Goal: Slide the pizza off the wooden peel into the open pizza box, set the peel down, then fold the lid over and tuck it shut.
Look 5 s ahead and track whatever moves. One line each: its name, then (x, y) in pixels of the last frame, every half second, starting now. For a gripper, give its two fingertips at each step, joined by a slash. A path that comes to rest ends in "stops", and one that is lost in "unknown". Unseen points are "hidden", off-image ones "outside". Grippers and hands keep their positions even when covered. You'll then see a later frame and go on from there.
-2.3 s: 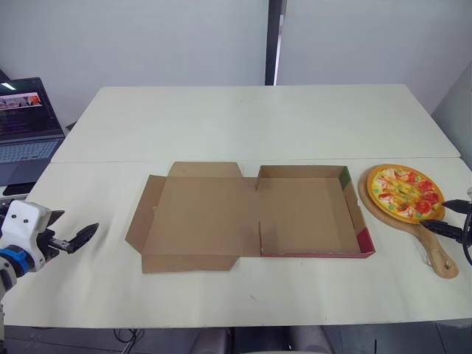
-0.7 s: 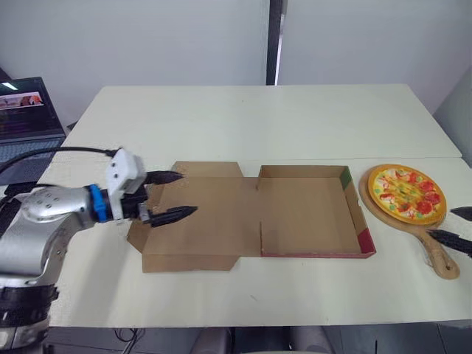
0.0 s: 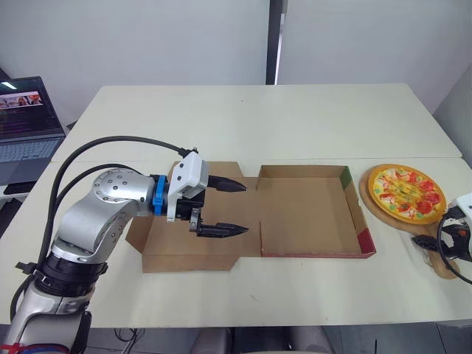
toy pizza: (406, 193) (403, 186) (406, 175) (405, 152) (367, 156) (337, 185) (319, 206) (314, 210) (308, 215) (303, 218) (303, 218)
wooden pizza peel: (407, 210) (405, 202) (408, 191) (408, 168) (373, 167) (357, 181) (364, 175) (381, 181) (399, 186) (413, 191) (413, 192)
left gripper: (247, 189)/(249, 229) (249, 185)/(252, 226) (251, 180)/(254, 221) (242, 174)/(246, 213) (232, 178)/(236, 217) (235, 182)/(238, 224) (237, 185)/(238, 228) (246, 180)/(249, 223) (255, 175)/(260, 218) (262, 171)/(269, 214) (248, 169)/(259, 208)
right gripper: (424, 237)/(412, 239) (424, 232)/(413, 232) (428, 223)/(419, 222) (436, 199)/(427, 202) (421, 187)/(409, 200) (409, 190)/(402, 206) (417, 181)/(410, 197) (423, 197)/(416, 207) (430, 214)/(423, 216) (440, 224)/(428, 223) (443, 199)/(413, 213)

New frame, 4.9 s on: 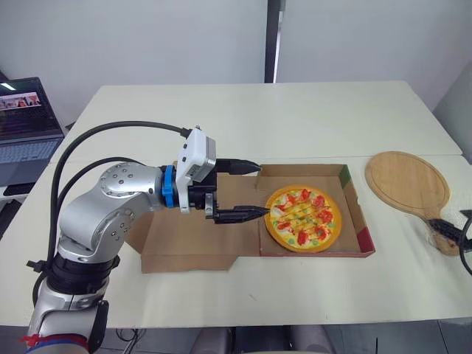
toy pizza: (303, 218) (303, 218) (305, 219) (308, 220) (308, 220) (308, 220) (308, 220) (307, 220) (304, 217) (299, 212) (290, 214)
cardboard pizza box: (249, 215) (249, 215) (251, 215) (254, 214) (254, 214) (254, 214) (254, 214) (252, 209) (250, 197) (249, 181) (254, 180)
left gripper: (262, 168)/(271, 211) (190, 173)/(212, 197) (164, 241)/(173, 242) (174, 252)/(175, 248) (168, 245)/(168, 243) (167, 248)/(167, 246) (166, 252)/(165, 249) (164, 243)/(164, 241) (167, 217)/(167, 215) (174, 182)/(173, 179) (182, 173)/(182, 171)
right gripper: (459, 211)/(428, 221) (377, 153)/(355, 182) (317, 163)/(311, 200) (305, 167)/(303, 206) (300, 168)/(300, 208) (296, 169)/(297, 209) (292, 169)/(295, 211) (298, 159)/(295, 198) (322, 162)/(318, 187) (357, 176)/(355, 180) (352, 182)/(350, 185)

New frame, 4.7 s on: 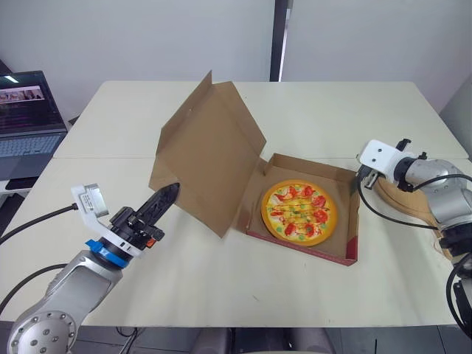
toy pizza: (299, 212) (285, 215) (272, 214) (261, 209) (252, 204) (252, 202) (249, 198) (251, 200) (250, 200) (258, 198) (263, 196)
cardboard pizza box: (252, 180) (255, 179) (256, 178) (257, 175) (259, 173) (263, 175) (263, 172) (263, 170) (262, 169) (271, 159) (276, 151)
left gripper: (179, 185)/(179, 183) (184, 166)/(184, 164) (190, 149)/(190, 147) (196, 137)/(196, 135) (202, 128)/(202, 126) (211, 130)/(211, 128) (219, 127)/(219, 125) (213, 125)/(213, 123) (213, 122)/(213, 121) (222, 109)/(222, 108) (228, 99)/(228, 96)
right gripper: (357, 177)/(355, 181) (349, 185)/(347, 189) (338, 195)/(337, 198) (324, 206)/(323, 208) (313, 215)/(312, 218) (315, 219)/(315, 222) (311, 220)/(309, 223) (341, 139)/(324, 150) (325, 133)/(321, 137) (327, 120)/(325, 122) (334, 111)/(333, 113)

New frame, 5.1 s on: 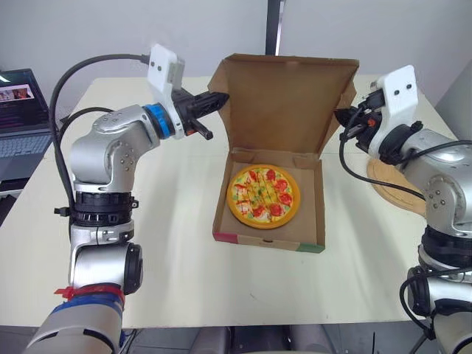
toy pizza: (263, 196) (262, 200) (261, 202) (262, 205) (265, 206) (265, 206) (266, 206) (268, 207) hidden hidden hidden
cardboard pizza box: (277, 150) (274, 169) (272, 188) (275, 202) (279, 207) stops
left gripper: (229, 97)/(229, 94) (224, 124)/(224, 121) (222, 151)/(221, 149) (221, 178)/(220, 176) (223, 184)/(221, 181) (224, 185)/(223, 183) (212, 186)/(223, 191) (203, 163)/(212, 175) (258, 185)/(260, 189) (270, 194)/(270, 196) (272, 201)/(272, 204)
right gripper: (336, 110)/(334, 112) (330, 137)/(328, 139) (327, 163)/(326, 165) (331, 188)/(329, 191) (348, 185)/(325, 206) (375, 135)/(371, 139) (327, 155)/(326, 158) (323, 166)/(322, 169) (317, 186)/(316, 188) (335, 201)/(334, 203) (335, 214)/(335, 216)

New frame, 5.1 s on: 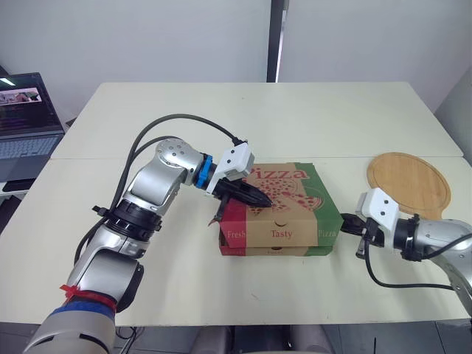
left gripper: (272, 203)/(272, 205) (273, 205)/(273, 207) (274, 206)/(274, 208) (274, 205)/(274, 208) (274, 209)/(274, 211) (273, 219)/(272, 221) (272, 221)/(271, 223) (270, 218)/(269, 220) (270, 212)/(269, 214) stops
right gripper: (334, 216)/(333, 219) (342, 209)/(341, 211) (334, 206)/(331, 217) (349, 188)/(336, 227) (327, 199)/(318, 238) (324, 202)/(315, 240) (353, 190)/(335, 220) (337, 211)/(332, 219) (323, 218)/(323, 221) (353, 202)/(347, 214) (322, 213)/(315, 251)

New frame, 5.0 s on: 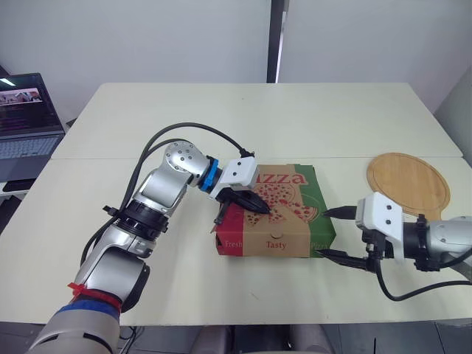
left gripper: (271, 211)/(270, 213) (271, 210)/(271, 212) (272, 217)/(271, 219) (271, 219)/(270, 221) (246, 209)/(245, 212) (212, 209)/(212, 211) (226, 215)/(225, 217) (237, 200)/(237, 202) (240, 213)/(239, 215) (231, 204)/(231, 207) (226, 199)/(226, 201)
right gripper: (322, 213)/(315, 251) (317, 197)/(310, 234) (316, 204)/(307, 238) (308, 199)/(299, 223) (290, 213)/(288, 218) (286, 216)/(285, 218) (285, 218)/(284, 220) (283, 220)/(283, 222) (284, 222)/(283, 224) (299, 200)/(299, 202) (319, 213)/(318, 216)

